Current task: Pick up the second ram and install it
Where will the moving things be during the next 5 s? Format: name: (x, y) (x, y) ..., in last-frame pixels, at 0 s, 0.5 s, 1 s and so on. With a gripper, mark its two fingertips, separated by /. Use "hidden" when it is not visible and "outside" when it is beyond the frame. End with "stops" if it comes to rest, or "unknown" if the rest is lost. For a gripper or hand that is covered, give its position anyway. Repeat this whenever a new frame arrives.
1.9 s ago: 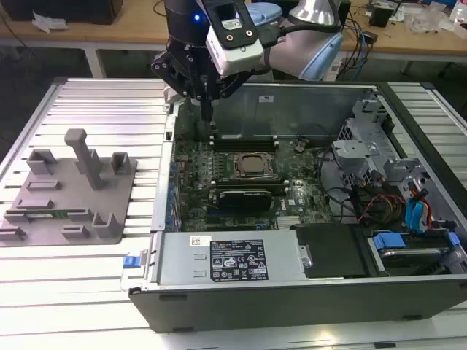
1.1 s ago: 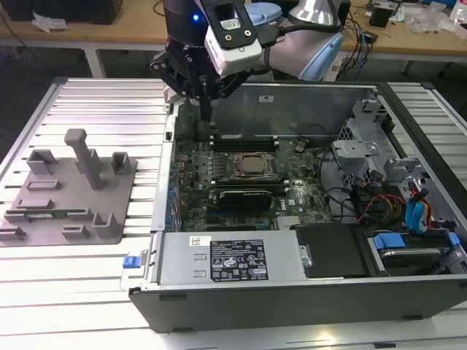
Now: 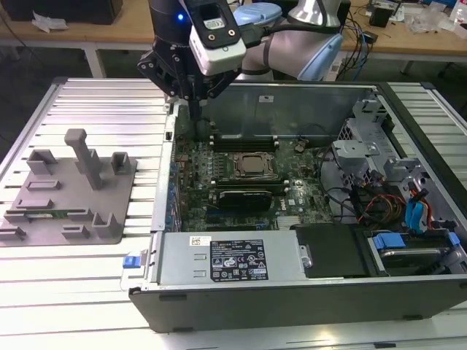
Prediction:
gripper: (194, 131)/(194, 131) (189, 131)/(189, 131) (185, 131)/(185, 131) (178, 131)/(178, 131) (169, 131)/(169, 131) (158, 131)/(158, 131) (148, 131)/(148, 131) (132, 132)/(132, 132) (115, 133)/(115, 133) (101, 137)/(101, 137) (89, 142)/(89, 142)

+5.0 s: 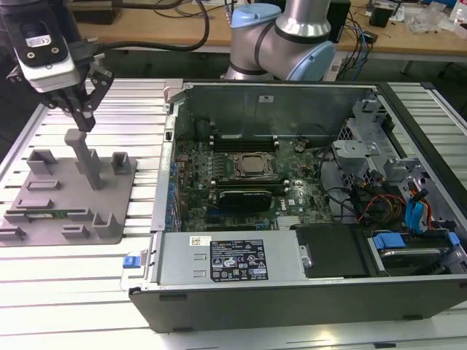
gripper: (89, 142)/(89, 142) (76, 148)/(76, 148) (64, 154)/(64, 154) (54, 160)/(54, 160) (48, 165)/(48, 165) (42, 169)/(42, 169) (34, 174)/(34, 174) (27, 179)/(27, 179) stops

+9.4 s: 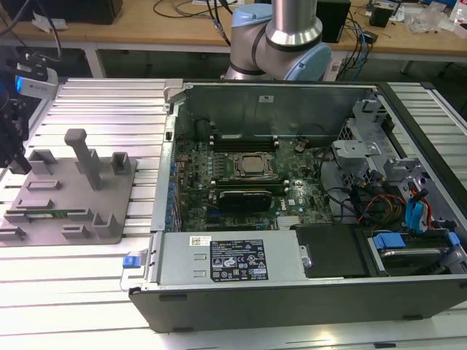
gripper: (22, 186)/(22, 186) (22, 186)/(22, 186) (25, 192)/(25, 192) (26, 197)/(26, 197) (26, 202)/(26, 202) (29, 208)/(29, 208) (29, 210)/(29, 210) (31, 214)/(31, 214) (32, 215)/(32, 215) (34, 219)/(34, 219) (35, 220)/(35, 220)

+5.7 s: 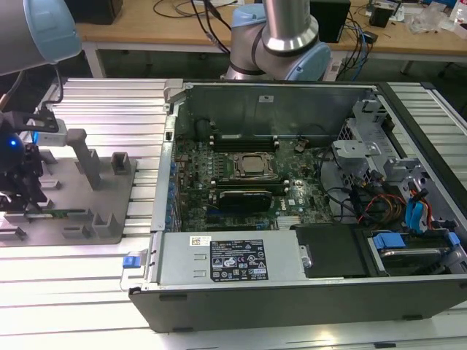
green RAM stick: (47, 214) (47, 214) (47, 214) (47, 214) (47, 214) (47, 214) (47, 214) (46, 212) (45, 210) (43, 208) (38, 201)
gripper: (37, 215)/(33, 224) (39, 219)/(35, 228) (37, 221)/(34, 229) (38, 220)/(34, 229) (37, 222)/(35, 226) (37, 223)/(35, 227) (36, 225)/(36, 225) (35, 225)/(35, 225) (33, 222)/(33, 222) (30, 218)/(30, 218) (28, 215)/(28, 215)

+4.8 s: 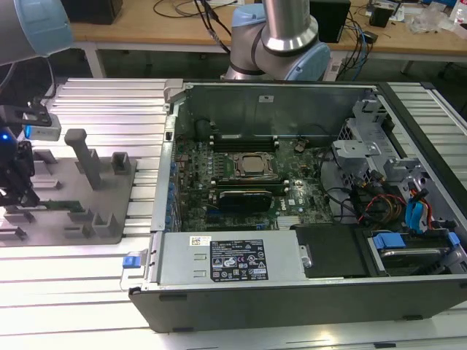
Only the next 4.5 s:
green RAM stick: (42, 206) (33, 194) (24, 182) (18, 174) (13, 164) (9, 154) (6, 143) (3, 128) (2, 114) (2, 114)
gripper: (29, 217)/(29, 217) (22, 208)/(22, 208) (12, 195)/(12, 195) (5, 186)/(5, 186) outside outside outside outside outside outside

